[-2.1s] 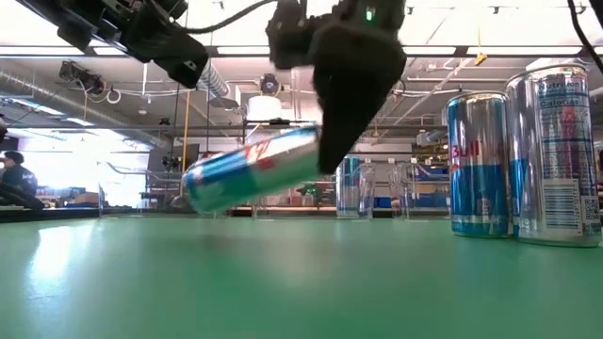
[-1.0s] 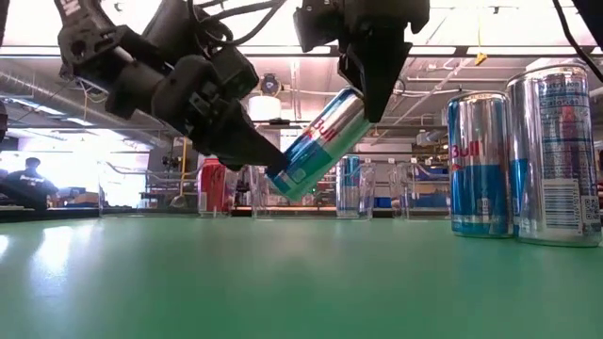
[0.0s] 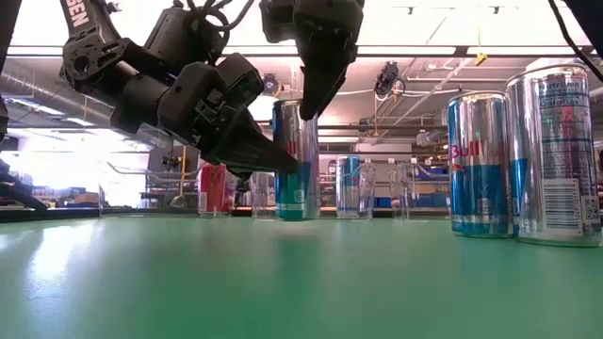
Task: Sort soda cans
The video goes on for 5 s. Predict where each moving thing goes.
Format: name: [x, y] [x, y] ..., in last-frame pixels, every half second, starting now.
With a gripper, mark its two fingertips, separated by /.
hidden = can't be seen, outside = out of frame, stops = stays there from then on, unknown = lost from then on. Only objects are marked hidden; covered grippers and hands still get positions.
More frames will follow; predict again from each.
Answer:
blue and silver Red Bull can: [296, 160] [299, 167] [301, 171] stops
robot's left gripper: [295, 168]/[295, 167] [296, 150]/[296, 150] [278, 140]/[277, 139] [263, 119]/[262, 119] [259, 101]/[259, 101] [264, 80]/[264, 79] [267, 75]/[266, 74] [274, 59]/[274, 58] [277, 60]/[277, 59] [273, 66]/[273, 66] [275, 59]/[274, 59]
robot's right gripper: [307, 116]/[308, 122] [308, 117]/[309, 123] [311, 134]/[311, 137] [313, 140]/[315, 142] [296, 121]/[301, 126] [305, 94]/[309, 101] [309, 93]/[313, 100] [303, 87]/[307, 95] [310, 106]/[314, 113] [342, 102]/[342, 103] [346, 90]/[346, 90]

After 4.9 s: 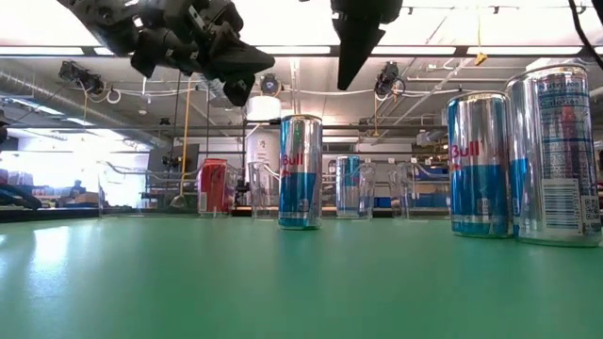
blue and silver Red Bull can: [301, 172] [301, 172] [301, 172] [301, 172] [301, 172] [301, 172] [309, 143] [313, 142] [313, 158] [314, 175] [315, 179]
robot's left gripper: [273, 61]/[273, 60] [270, 52]/[270, 51] [263, 37]/[262, 35] [285, 79]/[281, 55] [299, 125]/[299, 98] [300, 155]/[300, 132] [310, 128]/[315, 114] [303, 114]/[311, 106] [313, 136]/[322, 130] [313, 156]/[321, 153] [311, 161]/[320, 158]
robot's right gripper: [343, 90]/[343, 89] [353, 73]/[353, 73] [361, 73]/[361, 73] [361, 74]/[361, 74] [361, 74]/[361, 74] [361, 74]/[361, 74] [362, 72]/[362, 72] stops

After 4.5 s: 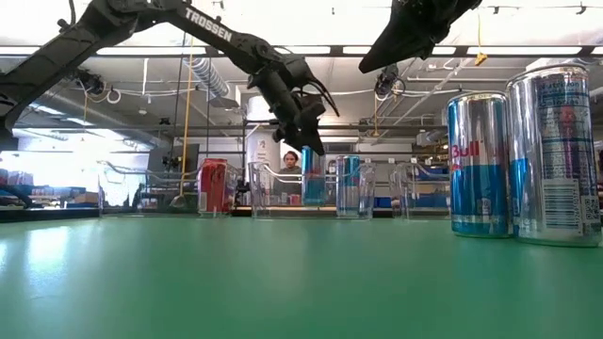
blue and silver Red Bull can: [314, 175] [315, 179] [317, 183] [320, 186] stops
robot's left gripper: [313, 156]/[321, 153] [311, 161]/[320, 158] [316, 165]/[325, 161] [319, 164]/[328, 159] [316, 165]/[329, 159] [317, 150]/[328, 144] [332, 138]/[337, 135] [346, 145]/[346, 145] [368, 121]/[368, 121] [363, 92]/[363, 92] [299, 57]/[299, 57]
robot's right gripper: [362, 70]/[362, 70] [360, 68]/[360, 68] [360, 68]/[360, 68] [360, 68]/[360, 68] [360, 68]/[360, 68] [360, 68]/[360, 68] [360, 68]/[360, 68] [363, 71]/[363, 72] [366, 75]/[366, 76] [365, 76]/[365, 76] [349, 65]/[349, 65]

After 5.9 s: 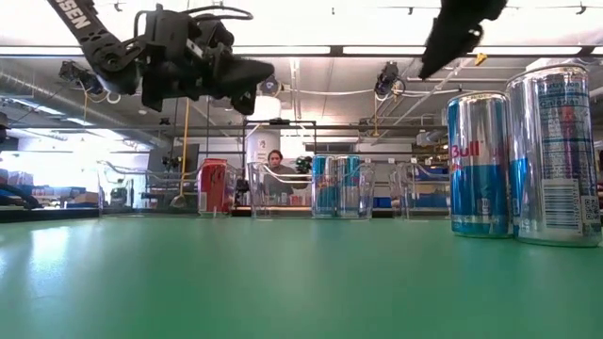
blue and silver Red Bull can: [480, 165] [480, 165] [444, 142] [399, 114] [364, 109] [357, 142] [355, 170] [355, 181] stops
robot's left gripper: [273, 68]/[272, 68] [269, 87]/[269, 86] stops
robot's right gripper: [425, 65]/[423, 78] [460, 75]/[451, 99] [478, 129]/[462, 139] [408, 93]/[407, 102] [350, 79]/[359, 83] [346, 118]/[353, 119] [346, 156]/[353, 155] [347, 164]/[355, 162] [346, 164]/[355, 162] [345, 164]/[357, 161] [347, 145]/[355, 143]

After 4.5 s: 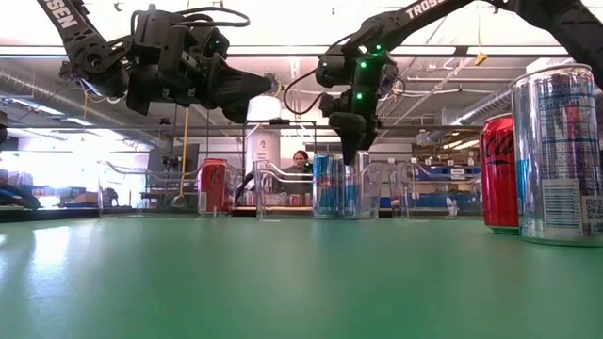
blue and silver Red Bull can: [559, 155] [559, 155] [559, 155] [559, 155] [559, 155] [559, 155] [542, 147] [522, 137] [502, 127] [395, 74] [348, 77]
robot's left gripper: [270, 83]/[270, 82] [270, 83]/[270, 82] [270, 84]/[270, 84] [270, 86]/[270, 86] [270, 86]/[270, 86] [269, 86]/[268, 86] [268, 88]/[268, 88] [268, 88]/[268, 88] [268, 88]/[268, 88] [265, 75]/[265, 75] [260, 71]/[259, 71]
robot's right gripper: [346, 165]/[357, 161] [347, 142]/[354, 141] [371, 96]/[370, 104] [431, 33]/[432, 37] outside outside/[526, 9] [593, 54]/[568, 75] [575, 109]/[553, 120] [522, 98]/[512, 109] [389, 40]/[393, 55] [350, 51]/[358, 60]

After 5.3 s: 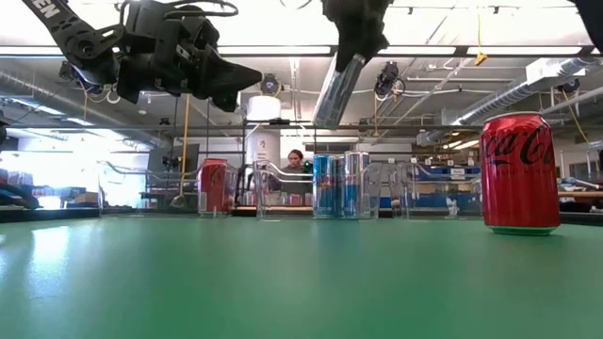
blue and silver Red Bull can: [337, 90] [337, 129] [335, 166] [334, 177] [334, 182] stops
robot's left gripper: [261, 76]/[261, 76] [261, 81]/[260, 81] [260, 83]/[260, 83] [259, 84]/[259, 84] [258, 86]/[258, 86] [258, 87]/[258, 87] [259, 86]/[258, 86] [255, 115]/[254, 115] [276, 158]/[276, 158] [267, 170]/[267, 170] [264, 169]/[264, 169]
robot's right gripper: [338, 72]/[346, 78] [331, 111]/[337, 112] [335, 151]/[339, 148] [332, 161]/[336, 158] [331, 171]/[335, 167] [330, 172]/[336, 164] [323, 157]/[329, 150] [340, 112]/[343, 112] [357, 58]/[358, 58] [381, 54]/[381, 54] [394, 66]/[395, 66]

